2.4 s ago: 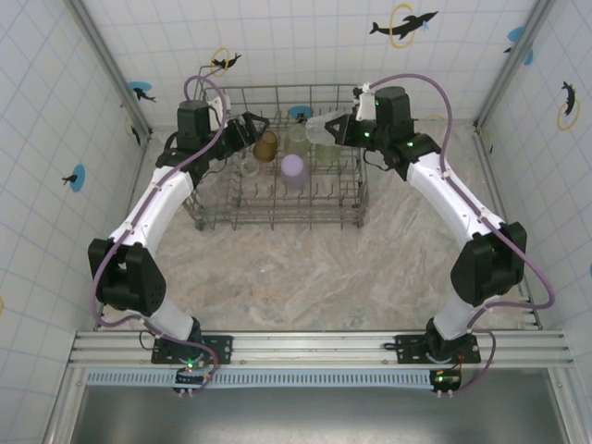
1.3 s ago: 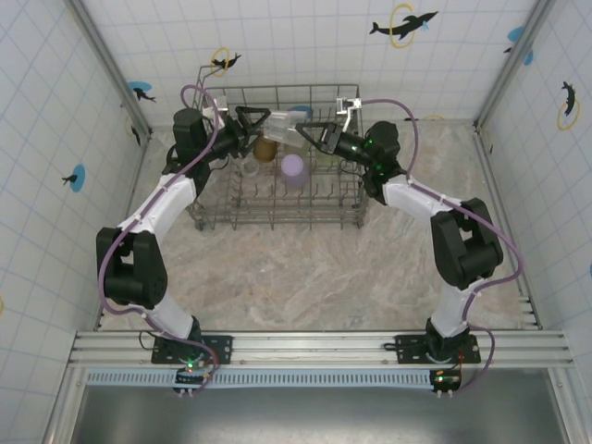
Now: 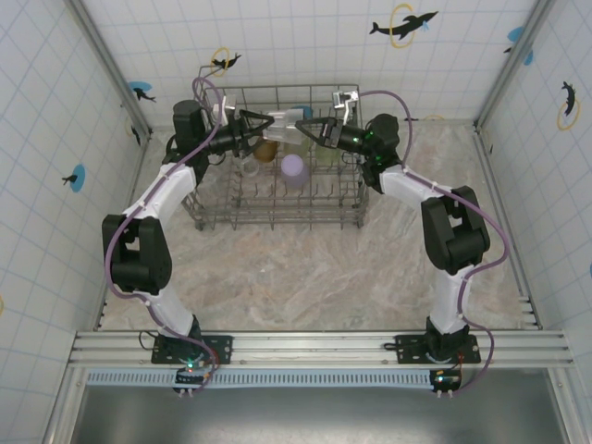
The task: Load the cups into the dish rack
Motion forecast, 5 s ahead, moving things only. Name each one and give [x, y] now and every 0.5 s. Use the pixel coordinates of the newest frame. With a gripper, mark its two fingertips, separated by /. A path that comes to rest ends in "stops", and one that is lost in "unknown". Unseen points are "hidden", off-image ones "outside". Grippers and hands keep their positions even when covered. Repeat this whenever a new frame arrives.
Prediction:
clear plastic cup: [283, 127] [282, 127] [280, 126] [267, 125] [239, 124] [225, 130] [220, 136] [216, 139] stops
robot's left gripper: [270, 135]/[274, 121] [271, 135]/[273, 122] [271, 132]/[273, 119] [255, 103]/[260, 91] [218, 101]/[237, 95] [211, 115]/[233, 116] [208, 125]/[229, 129] [211, 134]/[231, 137] [203, 132]/[232, 136] [203, 128]/[233, 129] [213, 110]/[244, 107]
robot's right gripper: [297, 122]/[297, 123] [296, 124]/[296, 124] [293, 128]/[293, 128] [300, 132]/[305, 132] [320, 160]/[335, 157] [331, 186]/[351, 183] [335, 191]/[356, 187] stops

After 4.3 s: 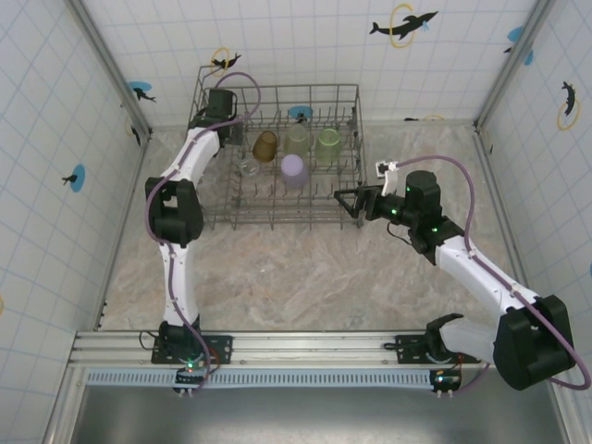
robot's left gripper: [202, 129]/[232, 133] [210, 124]/[240, 123] [216, 95]/[246, 90] [152, 117]/[185, 103] [109, 172]/[140, 150] [118, 228]/[145, 206] [139, 239]/[164, 219] [162, 239]/[190, 225] [174, 237]/[204, 230] stops
robot's right gripper: [336, 193]/[355, 190] [336, 193]/[356, 190] [338, 197]/[359, 195] [369, 189]/[396, 193] [418, 189]/[449, 202] [426, 216]/[458, 229] [423, 227]/[455, 235] [422, 225]/[455, 233] [419, 223]/[453, 228] [415, 217]/[449, 220] [413, 221]/[446, 225]

